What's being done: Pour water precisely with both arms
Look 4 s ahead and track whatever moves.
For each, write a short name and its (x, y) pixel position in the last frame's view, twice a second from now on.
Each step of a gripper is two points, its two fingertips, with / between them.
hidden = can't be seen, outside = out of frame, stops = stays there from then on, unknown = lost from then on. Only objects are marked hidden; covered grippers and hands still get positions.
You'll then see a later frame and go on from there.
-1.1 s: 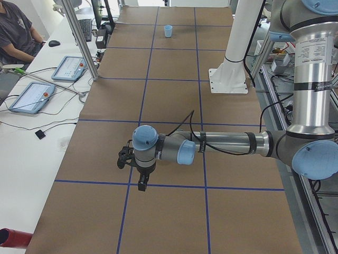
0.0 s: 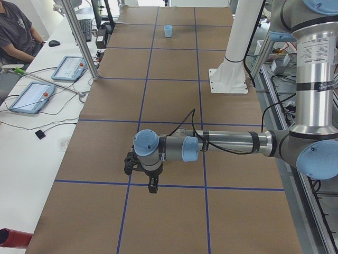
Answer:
robot's left gripper: (155, 189)/(158, 170) (155, 190)/(158, 170) (151, 187)/(154, 168) (151, 187)/(154, 168) (150, 186)/(153, 167) (148, 185)/(152, 166) (147, 184)/(151, 165) (146, 182)/(150, 163) (146, 180)/(150, 162)

